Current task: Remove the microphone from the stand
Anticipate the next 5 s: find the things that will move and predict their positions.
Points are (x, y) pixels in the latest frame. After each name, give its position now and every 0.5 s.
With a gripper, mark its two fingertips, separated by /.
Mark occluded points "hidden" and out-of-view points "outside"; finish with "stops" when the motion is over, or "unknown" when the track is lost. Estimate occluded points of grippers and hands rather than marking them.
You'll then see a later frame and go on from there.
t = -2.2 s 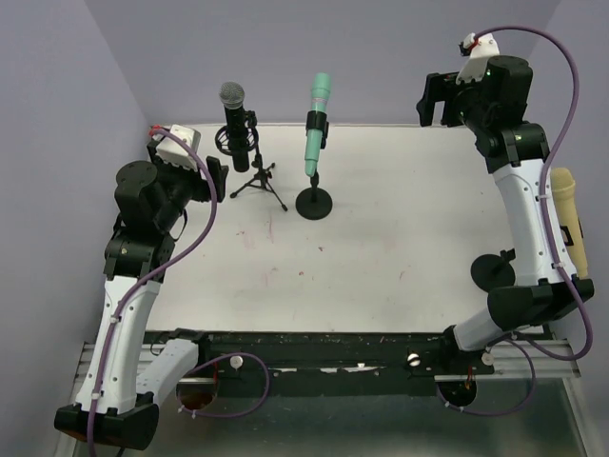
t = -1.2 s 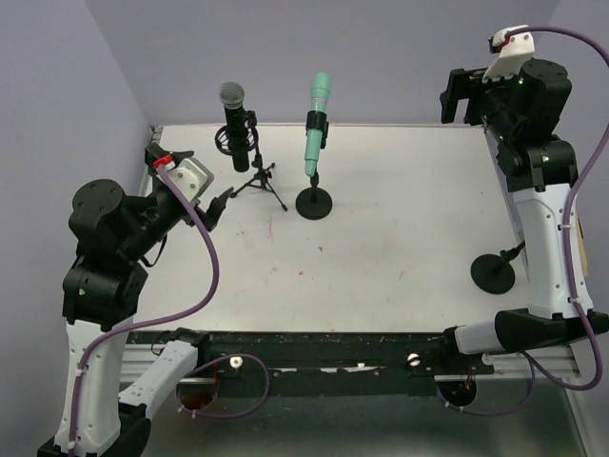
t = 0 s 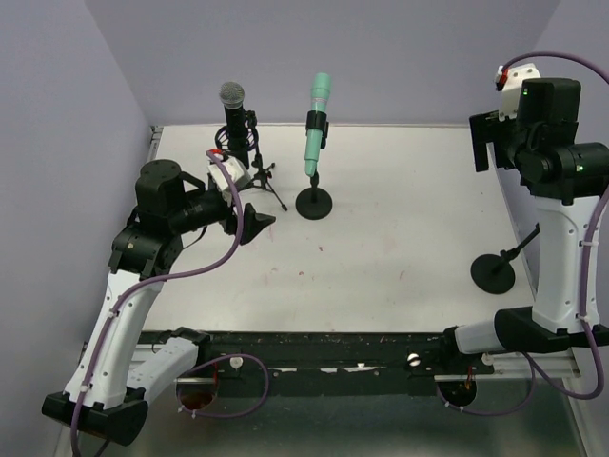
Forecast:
green microphone: (317, 123) (317, 123) (317, 123) (318, 124) (318, 124) (321, 125) (321, 148) (315, 155) (306, 152) (308, 153) (313, 155)
black round-base microphone stand: (315, 174) (315, 174) (315, 174) (315, 174) (316, 174) (318, 176) (313, 194) (308, 202) stops
robot's left gripper: (256, 185)/(276, 217) (281, 122)/(309, 138) (300, 119)/(333, 123) (308, 126)/(328, 131) (308, 126)/(331, 134) (317, 132)/(332, 139) (319, 157)/(324, 171) (308, 168)/(314, 198) (303, 123)/(318, 152) (306, 142)/(315, 164) (316, 151)/(319, 167)
robot's right gripper: (485, 153)/(532, 143) (413, 137)/(445, 128) (397, 126)/(425, 122) (397, 128)/(424, 124) (396, 128)/(424, 125) (396, 128)/(423, 125) (392, 134)/(418, 129) (382, 142)/(403, 136) (378, 139)/(397, 133) (374, 144)/(390, 134) (363, 158)/(375, 143)

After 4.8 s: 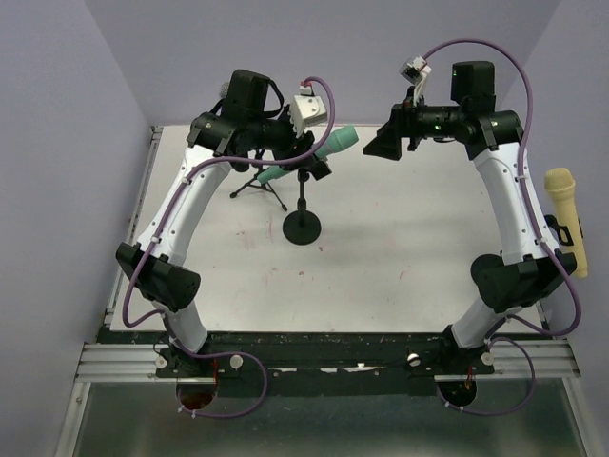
green microphone: (311, 153) (317, 157) (320, 150) (323, 150) (320, 150) (313, 147) (315, 150) (314, 151) (314, 151) (314, 152) (317, 138)
black round-base microphone stand: (305, 203) (309, 205) (313, 199) (315, 198) (316, 200) (315, 202) (317, 206) stops
robot's left gripper: (311, 147)/(316, 162) (320, 148)/(325, 177) (346, 138)/(350, 171) (356, 146)/(354, 169) (355, 143)/(357, 161) (340, 131)/(346, 145) (342, 135)/(347, 150) (341, 135)/(346, 149) (340, 135)/(345, 149) (340, 135)/(345, 149) (340, 126)/(345, 141)
robot's right gripper: (365, 149)/(377, 134) (363, 159)/(375, 143) (369, 181)/(380, 160) (368, 189)/(380, 169) (363, 193)/(376, 173) (342, 193)/(350, 166) (331, 185)/(336, 158) (320, 184)/(323, 163) (320, 180)/(323, 164) stops

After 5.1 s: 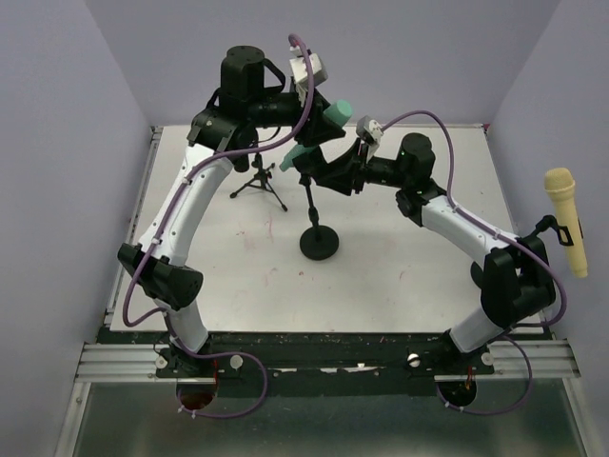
green microphone: (318, 134) (288, 108) (241, 205) (224, 272) (223, 277) (222, 279) (221, 278) (220, 276) (220, 273) (221, 269) (222, 267)
black round-base microphone stand: (316, 208) (319, 210) (324, 215) (325, 214) stops
robot's left gripper: (340, 115)/(345, 131) (312, 85)/(321, 109) (276, 206)/(280, 226) (244, 276)/(244, 292) (244, 278)/(243, 293) (246, 273)/(246, 297) (248, 266)/(249, 292) (253, 258)/(254, 286) (280, 202)/(294, 230) (305, 193)/(317, 216) (321, 197)/(329, 220)
robot's right gripper: (318, 178)/(321, 169) (319, 187)/(325, 165) (332, 180)/(343, 153) (337, 179)/(352, 155) (342, 183)/(358, 158) (341, 181)/(357, 156) (340, 180)/(356, 155) (340, 181)/(356, 156) (333, 175)/(344, 149) (329, 175)/(334, 163) (335, 181)/(340, 168)

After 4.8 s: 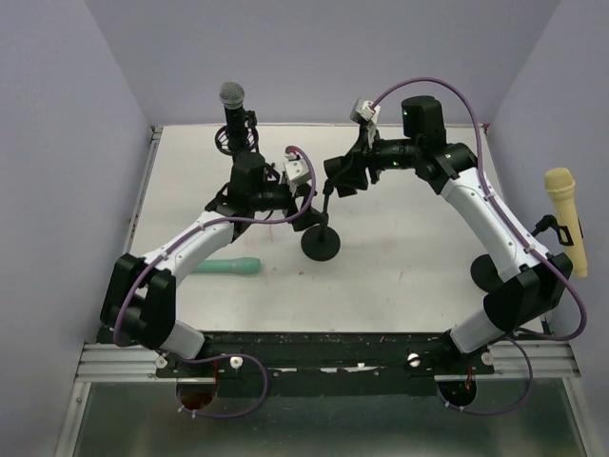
robot's left gripper: (318, 193)/(327, 217) (324, 203)/(329, 222) (331, 214)/(332, 220) (319, 209)/(322, 215) (318, 210)/(323, 217) (320, 211)/(323, 229) (325, 227)/(325, 233) (315, 212)/(320, 217) (320, 210)/(329, 227) (318, 221)/(320, 235) (330, 221)/(330, 225)
robot's right gripper: (333, 179)/(338, 166) (338, 180)/(343, 167) (338, 177)/(344, 165) (348, 171)/(358, 164) (360, 176)/(372, 175) (366, 202)/(374, 191) (363, 200)/(370, 188) (361, 191)/(372, 187) (364, 192)/(374, 187) (372, 200)/(381, 188) (372, 203)/(381, 191)

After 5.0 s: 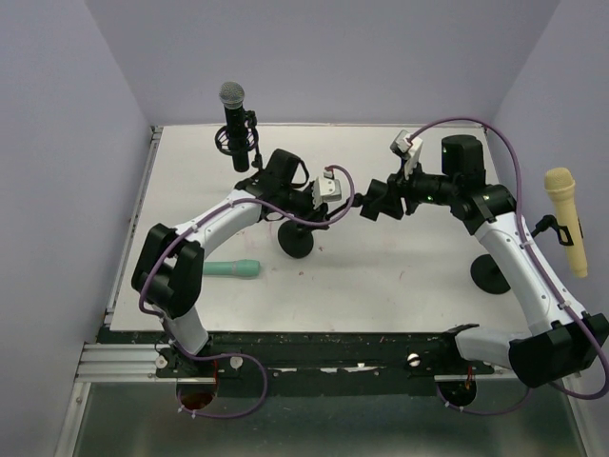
robot's left gripper: (329, 220)/(330, 228) (322, 213)/(324, 216) (317, 207)/(327, 223) (324, 216)/(325, 227) (329, 220)/(330, 225) (327, 213)/(332, 217) (325, 212)/(329, 226) (335, 233)/(335, 237) (326, 216)/(330, 220) (315, 197)/(333, 216) (328, 222)/(328, 240)
robot's right gripper: (372, 203)/(381, 192) (368, 190)/(379, 188) (370, 186)/(381, 182) (373, 201)/(381, 189) (374, 196)/(384, 185) (373, 182)/(385, 181) (372, 198)/(380, 189) (375, 207)/(383, 194) (371, 190)/(382, 189) (372, 195)/(382, 189) (375, 209)/(383, 198)

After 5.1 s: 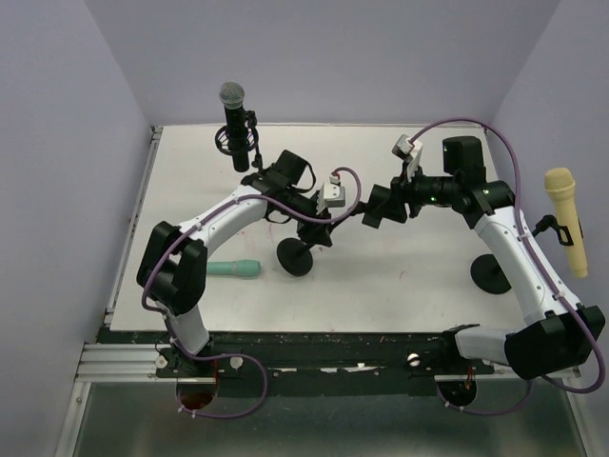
black round-base microphone stand: (334, 232) (336, 221) (340, 214) (342, 228) (343, 221) (347, 206) (359, 206) (367, 214) (366, 219) (365, 224) (364, 225)
robot's left gripper: (333, 231)/(332, 244) (331, 215)/(333, 218) (327, 206)/(340, 223) (331, 218)/(333, 235) (340, 226)/(340, 231) (331, 196)/(340, 202) (312, 211)/(328, 230) (306, 221)/(321, 238) (306, 221)/(321, 238) (311, 221)/(325, 238) (363, 183)/(371, 208)
robot's right gripper: (375, 210)/(383, 199) (375, 194)/(386, 190) (373, 191)/(383, 184) (375, 203)/(381, 189) (374, 194)/(382, 183) (373, 170)/(385, 168) (379, 164)/(391, 157) (372, 190)/(381, 178) (370, 201)/(379, 187) (369, 217)/(381, 200) (364, 186)/(385, 164)

